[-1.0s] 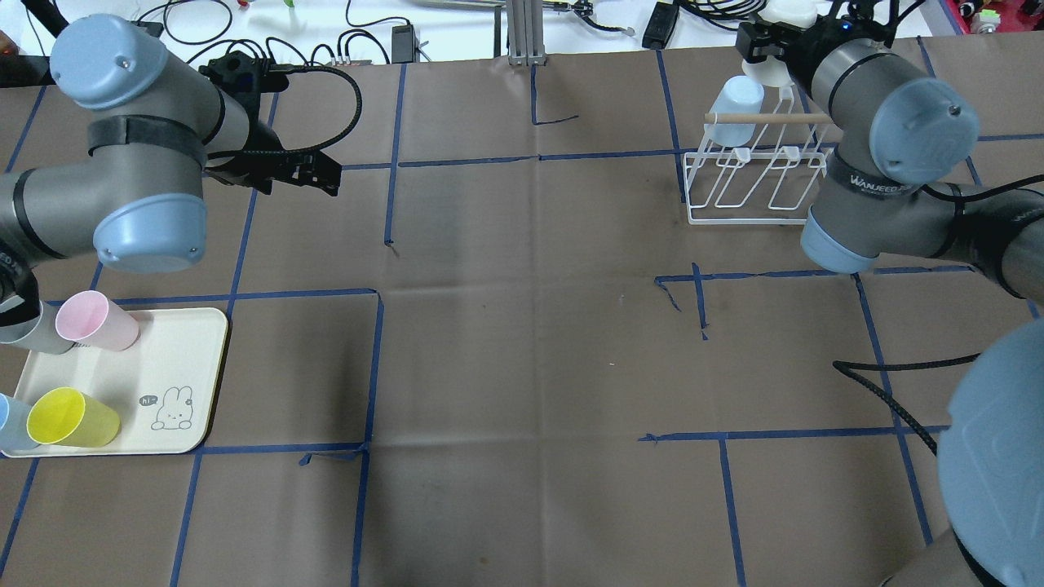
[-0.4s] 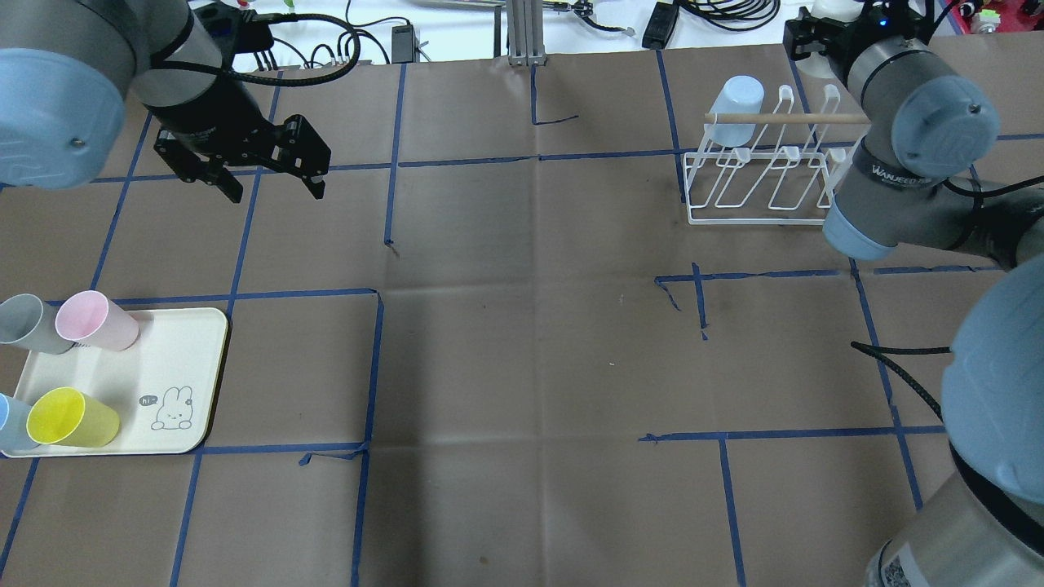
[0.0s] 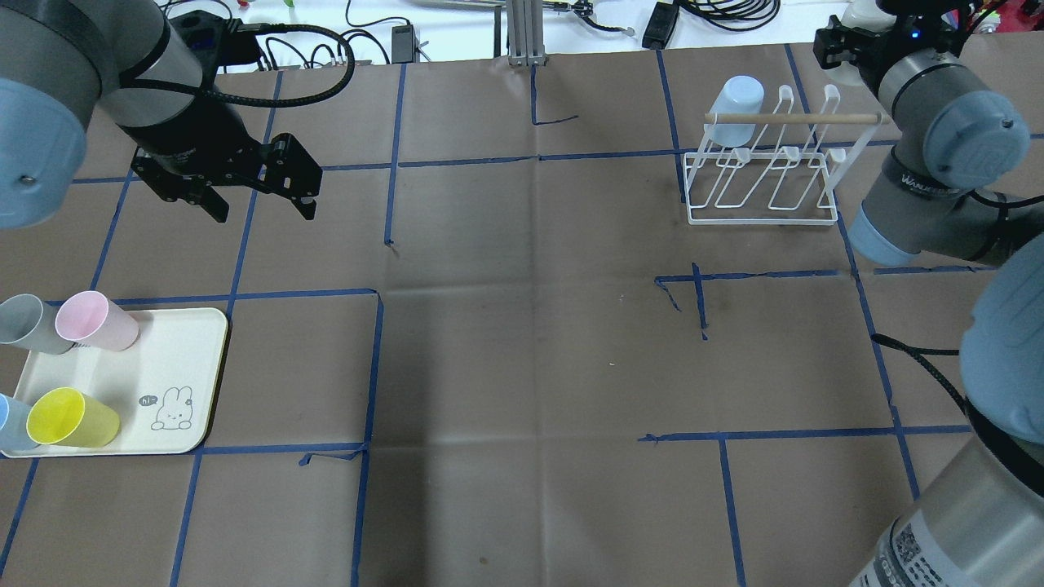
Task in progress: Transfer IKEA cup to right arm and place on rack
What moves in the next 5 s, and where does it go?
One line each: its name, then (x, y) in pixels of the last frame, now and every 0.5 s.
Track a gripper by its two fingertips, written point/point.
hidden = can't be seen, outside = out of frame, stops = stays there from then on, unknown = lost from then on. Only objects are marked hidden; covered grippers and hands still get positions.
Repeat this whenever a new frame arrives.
white cup: (850, 62) (847, 68) (842, 74) (835, 81) (829, 87) (819, 111) (817, 111) (817, 111) (817, 111) hidden hidden
robot's left gripper: (229, 215)/(309, 212) (229, 209)/(308, 206) (231, 203)/(309, 199) stops
robot's right gripper: (834, 20)/(884, 14) (830, 26)/(877, 20) (821, 36)/(867, 30) (815, 48)/(859, 42) (812, 53)/(857, 48) (806, 55)/(869, 47) (813, 31)/(880, 22) (810, 20)/(879, 13) (777, 82)/(848, 78) (723, 187)/(795, 179) (731, 255)/(811, 246)

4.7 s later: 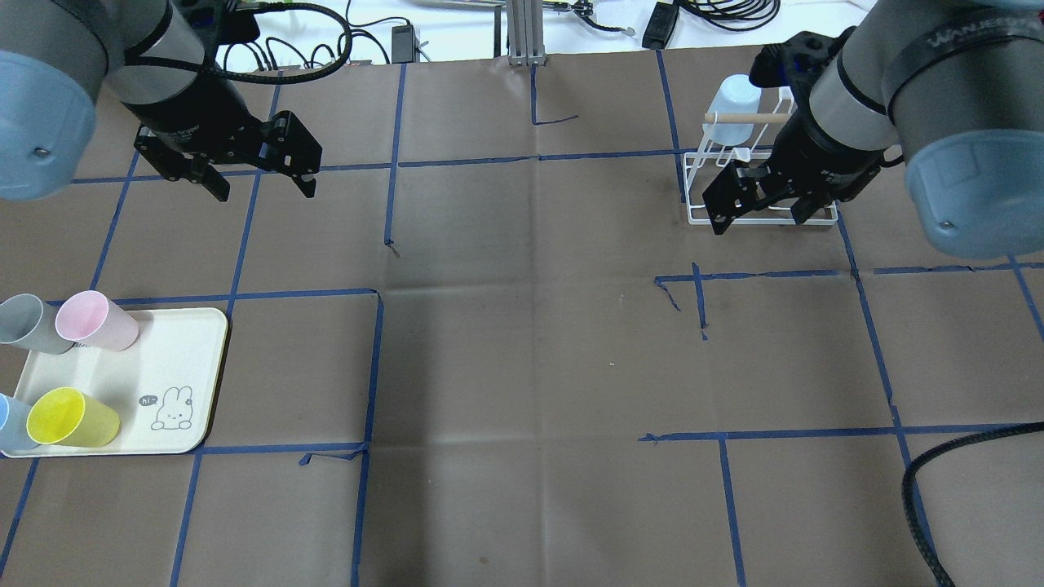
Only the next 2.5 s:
robot's right gripper: (717, 227)/(791, 219) (741, 245)/(826, 236) (738, 239)/(826, 231) (728, 246)/(820, 236) (721, 244)/(811, 234) (721, 245)/(811, 235)

